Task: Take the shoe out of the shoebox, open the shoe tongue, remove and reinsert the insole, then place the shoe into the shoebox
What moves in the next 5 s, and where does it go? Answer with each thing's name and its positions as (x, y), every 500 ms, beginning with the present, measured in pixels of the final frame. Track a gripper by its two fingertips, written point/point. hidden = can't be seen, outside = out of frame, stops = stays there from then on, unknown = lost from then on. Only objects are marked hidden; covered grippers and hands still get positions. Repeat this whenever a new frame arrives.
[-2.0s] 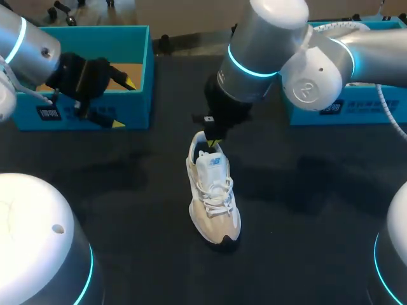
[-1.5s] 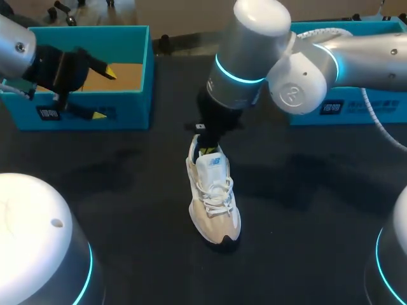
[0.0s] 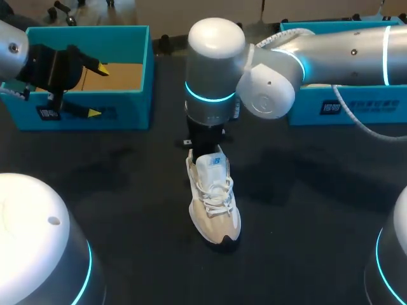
robot's right gripper: (201, 165)/(201, 165) (203, 162)/(203, 162) (203, 164)/(203, 164) (207, 175)/(207, 175) (207, 169)/(207, 169) (206, 171)/(213, 170) (193, 174)/(223, 169) (191, 174)/(224, 169) (189, 168)/(224, 162) (200, 169)/(218, 165) (205, 177)/(212, 176)

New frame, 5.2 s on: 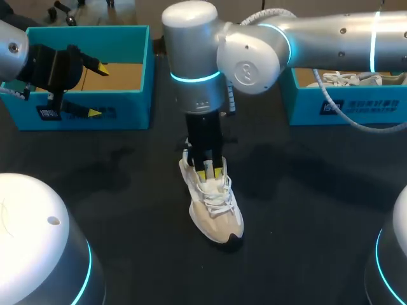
robot's right gripper: (206, 179)/(214, 177) (203, 174)/(212, 172) (196, 163)/(213, 156) (186, 162)/(217, 148) (197, 163)/(217, 137) (202, 157)/(207, 126) (198, 151)/(195, 120) (200, 149)/(192, 121) (196, 152)/(188, 129) (199, 155)/(192, 135) (199, 154)/(195, 144)

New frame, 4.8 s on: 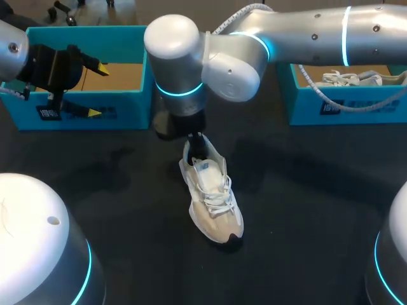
white and beige sneaker: (212, 189) (214, 191) (210, 181) (218, 162) (226, 143) (232, 128) (233, 128) (240, 124) (275, 109) (308, 91) (338, 75)
robot's right gripper: (199, 156)/(193, 138) (198, 152)/(196, 148) (196, 140)/(194, 136) (207, 115)/(206, 110) (215, 89)/(213, 84) (216, 85)/(215, 80) (217, 85)/(215, 80) (221, 81)/(220, 76) (254, 71)/(252, 66) (281, 58)/(278, 54) (313, 45)/(310, 42)

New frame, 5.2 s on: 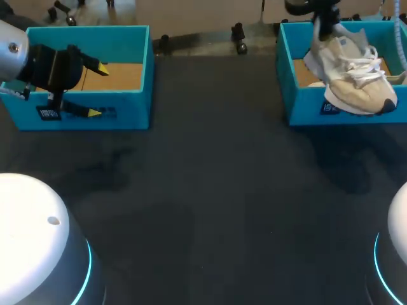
white and beige sneaker: (349, 69) (352, 67) (354, 67) (375, 60) (384, 52) (375, 45) (361, 40) (354, 32) (351, 26) stops
robot's right gripper: (324, 40)/(322, 37) (327, 40)/(325, 36) (330, 38)/(328, 35) (354, 32)/(352, 28) (370, 27)/(369, 23) (378, 21)/(378, 17) (386, 19)/(389, 15) (394, 20)/(398, 18) (398, 20)/(403, 18) (398, 20)/(403, 19) (400, 23)/(406, 22)

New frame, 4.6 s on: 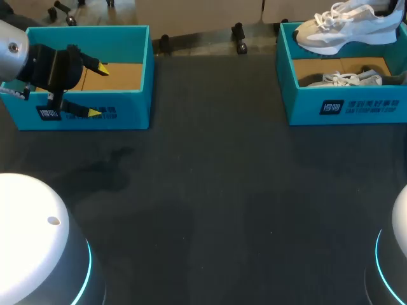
white and beige sneaker: (351, 27) (352, 27) (351, 31) (350, 39) (350, 45) (349, 51) (349, 57) (348, 59) (347, 59) stops
robot's right gripper: (398, 20)/(403, 19) (401, 24)/(406, 22) (398, 28)/(404, 27) (397, 35)/(403, 34) (398, 41)/(403, 39) (396, 46)/(401, 45) (395, 53)/(400, 52) (392, 60)/(397, 59) (390, 62)/(394, 61) (388, 63)/(393, 62) (379, 60)/(399, 57)

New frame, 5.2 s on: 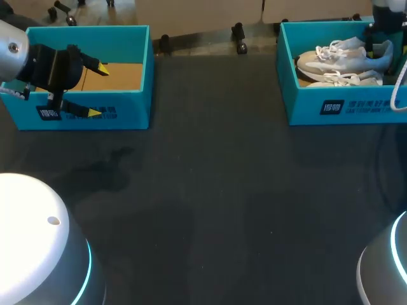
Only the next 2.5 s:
robot's left gripper: (106, 77)/(99, 111) (106, 77)/(99, 111) (104, 75)/(99, 110) (106, 59)/(111, 90) (101, 62)/(122, 86) (88, 70)/(119, 84)
robot's right gripper: (374, 57)/(402, 52) (374, 49)/(398, 45) (371, 48)/(396, 45) (367, 51)/(394, 48) (361, 56)/(391, 54) (359, 60)/(391, 59)

